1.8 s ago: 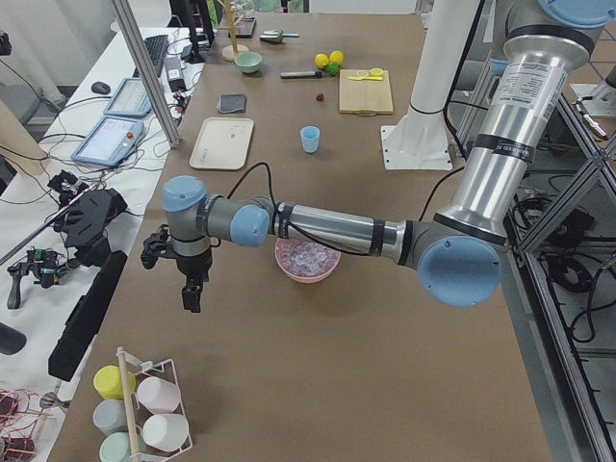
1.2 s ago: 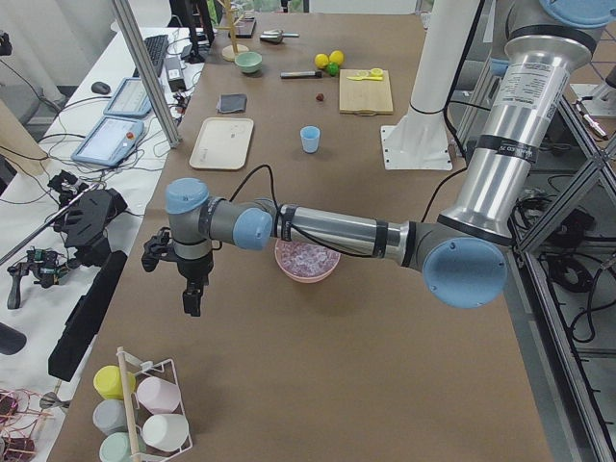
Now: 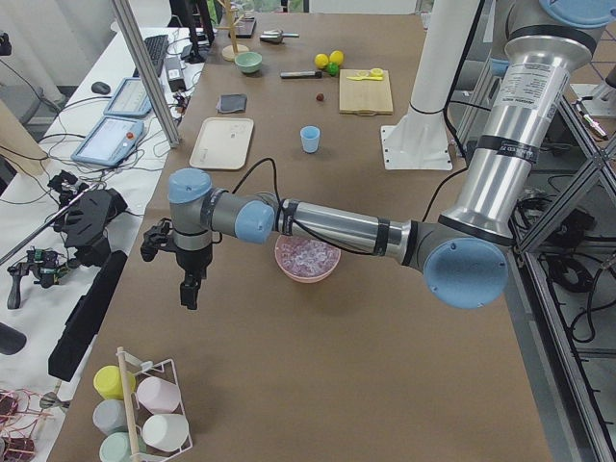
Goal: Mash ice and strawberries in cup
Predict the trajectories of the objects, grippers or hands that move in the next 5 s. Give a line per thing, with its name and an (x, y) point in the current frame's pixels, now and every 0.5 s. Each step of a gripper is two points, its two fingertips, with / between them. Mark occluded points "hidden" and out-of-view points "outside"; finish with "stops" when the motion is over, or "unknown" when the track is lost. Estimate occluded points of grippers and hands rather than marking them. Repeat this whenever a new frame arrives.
robot's left gripper: (192, 308)/(202, 281) (194, 310)/(205, 282) (191, 278)/(204, 251) (203, 246)/(218, 222) (224, 221)/(243, 202) (243, 228)/(266, 213) (261, 242)/(285, 227) (275, 251)/(299, 236) (288, 255)/(311, 241) (294, 254)/(317, 239) (297, 253)/(320, 239)

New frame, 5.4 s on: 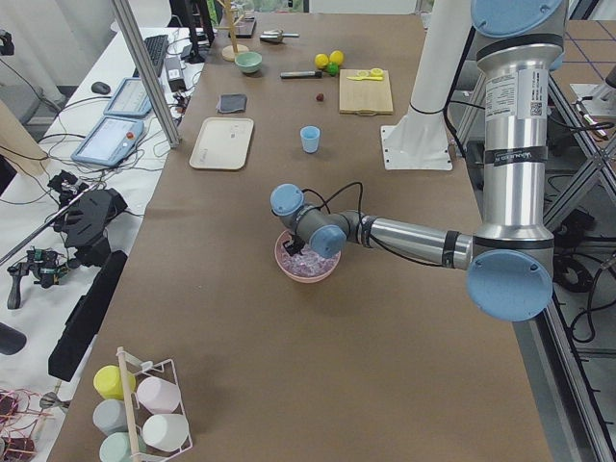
robot's left gripper: (300, 254)/(321, 240) (307, 250)/(315, 244) (301, 244)/(308, 239) (288, 234)/(295, 229) (278, 215)/(285, 210) (271, 187)/(278, 182) (282, 156)/(288, 151) (295, 140)/(300, 136) (307, 134)/(312, 129) stops

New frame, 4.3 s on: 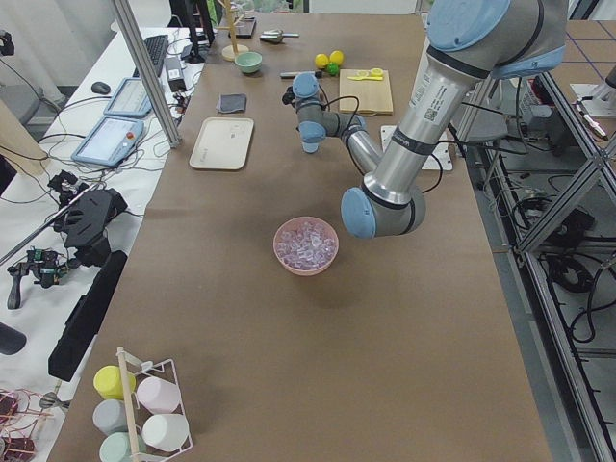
robot's left gripper: (310, 132)/(315, 127) (310, 131)/(315, 127) (307, 132)/(314, 125) (296, 133)/(311, 118) (272, 151)/(290, 135) (253, 175)/(274, 159) (256, 204)/(279, 190) (270, 233)/(295, 220) (284, 246)/(306, 235) (297, 249)/(318, 239) (303, 249)/(324, 239)

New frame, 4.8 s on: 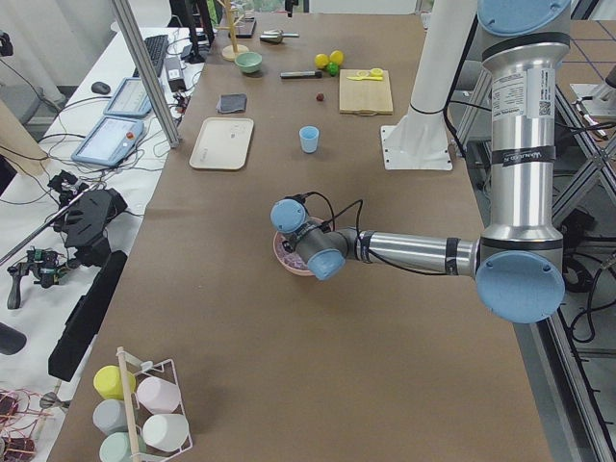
robot's left gripper: (301, 248)/(322, 239) (306, 249)/(325, 240) (311, 247)/(320, 243) (308, 240)/(314, 238) (289, 221)/(294, 218) (275, 197)/(281, 194) (276, 168)/(281, 165) (286, 144)/(290, 141) (295, 132)/(299, 129) (306, 130)/(310, 127) (310, 130)/(314, 127)

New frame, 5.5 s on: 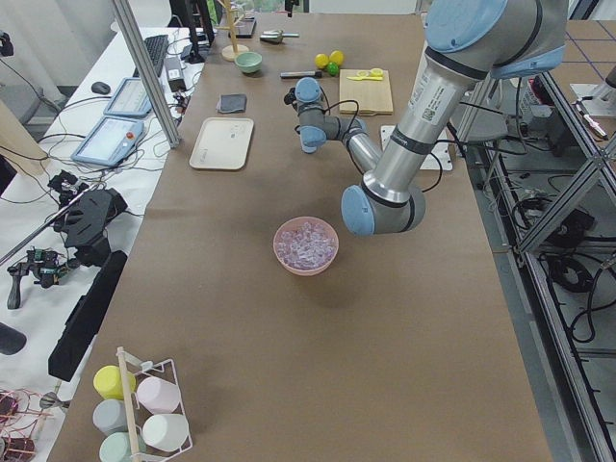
robot's left gripper: (308, 133)/(313, 129) (297, 134)/(312, 122) (280, 142)/(298, 127) (265, 162)/(286, 148) (259, 187)/(283, 174) (263, 218)/(288, 206) (273, 239)/(298, 225) (281, 247)/(305, 233) (286, 250)/(310, 236) (290, 252)/(313, 239) (290, 256)/(314, 243)

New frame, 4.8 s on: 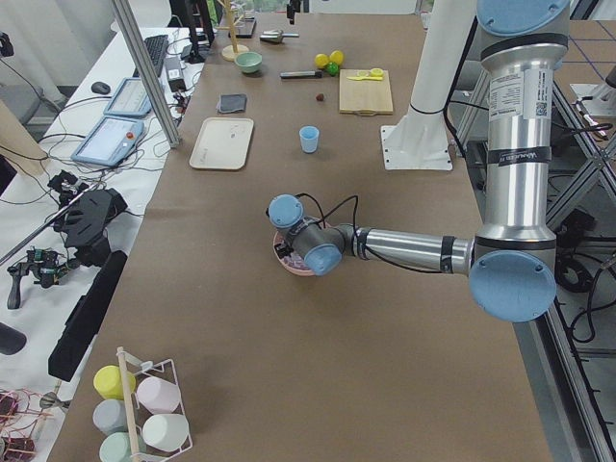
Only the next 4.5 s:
robot's left gripper: (290, 255)/(314, 241) (291, 256)/(314, 243) (300, 251)/(306, 248) (301, 244)/(306, 241) (289, 230)/(295, 227) (274, 205)/(279, 202) (273, 171)/(278, 167) (284, 149)/(289, 145) (304, 136)/(308, 132) (316, 130)/(320, 127)

